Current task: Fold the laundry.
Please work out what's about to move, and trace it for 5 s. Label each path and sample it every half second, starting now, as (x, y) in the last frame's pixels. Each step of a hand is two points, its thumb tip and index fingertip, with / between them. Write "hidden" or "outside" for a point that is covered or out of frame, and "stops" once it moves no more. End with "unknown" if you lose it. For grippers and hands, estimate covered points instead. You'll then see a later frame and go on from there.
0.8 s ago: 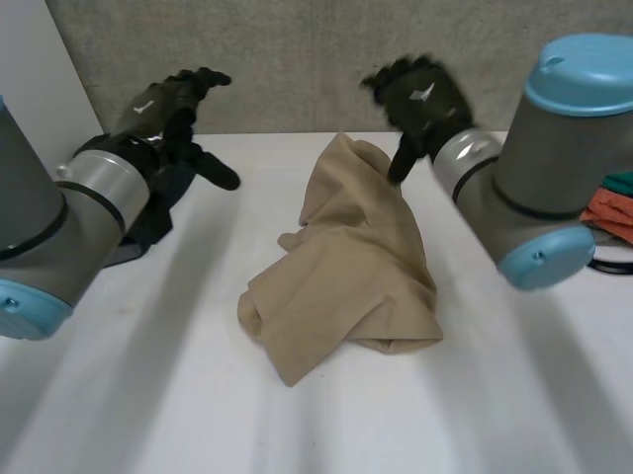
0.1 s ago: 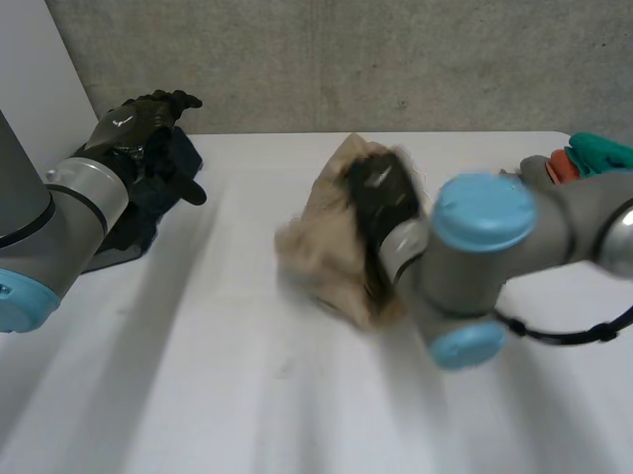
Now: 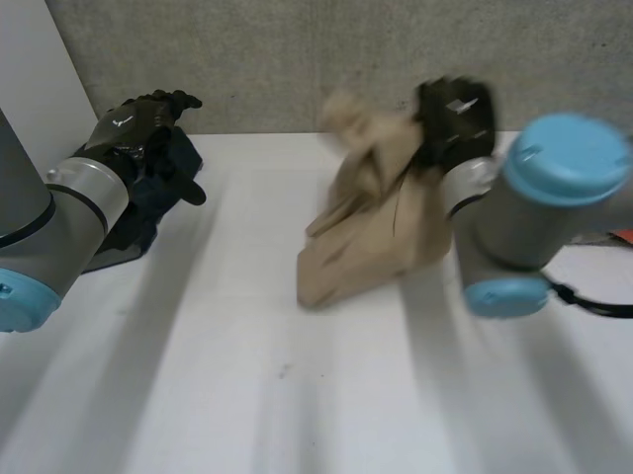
tan shorts: (379, 212) (433, 251) (433, 251) (433, 251) (422, 244) (324, 200) (226, 221) (282, 283) (284, 273) (290, 247) (289, 171)
left black-gloved robot hand: (201, 199)/(199, 103) (286, 270)/(316, 181) (336, 306)/(373, 233) (378, 335)/(416, 278) (357, 293)/(381, 253) (279, 123)/(290, 98) (362, 162)/(396, 101) (310, 321)/(342, 256) (222, 341)/(239, 301) (220, 260)/(233, 233) (109, 116)/(128, 87)
right black-gloved robot hand: (416, 166)/(414, 123) (485, 214)/(500, 128) (515, 237)/(519, 151) (540, 255)/(534, 168) (543, 251)/(536, 160) (545, 245)/(539, 154) (543, 246)/(536, 155) (501, 288)/(469, 221) (456, 307)/(409, 267) (443, 251)/(418, 223) (481, 96)/(462, 82)

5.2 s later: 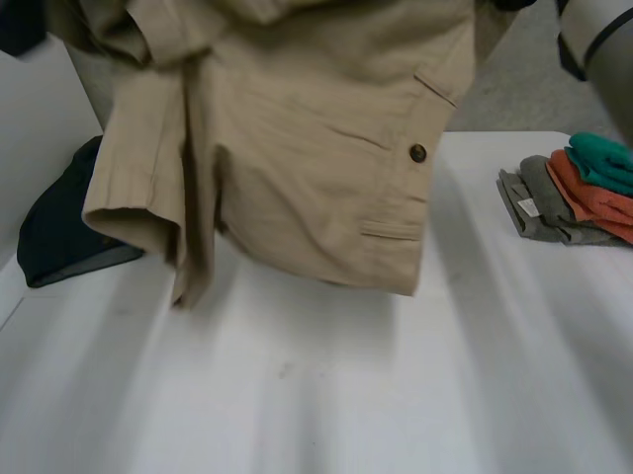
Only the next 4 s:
tan shorts: (287, 128) (331, 242) (334, 242) (332, 242) (333, 218) (333, 216) (334, 215) (345, 221) (351, 224)
left black-gloved robot hand: (35, 41)/(59, 8) (224, 159)/(226, 78) (222, 302)/(240, 258) (217, 339)/(232, 298) (209, 267)/(226, 244) (213, 196)/(228, 175) (218, 157)/(231, 137) (228, 242)/(242, 217) (234, 292)/(249, 266)
right black-gloved robot hand: (509, 7)/(490, 0) (518, 152)/(485, 37) (461, 284)/(428, 228) (439, 281)/(423, 259) (453, 237)/(438, 215) (467, 187)/(455, 167) (478, 160)/(469, 143) (478, 227)/(469, 213) (479, 268)/(469, 256)

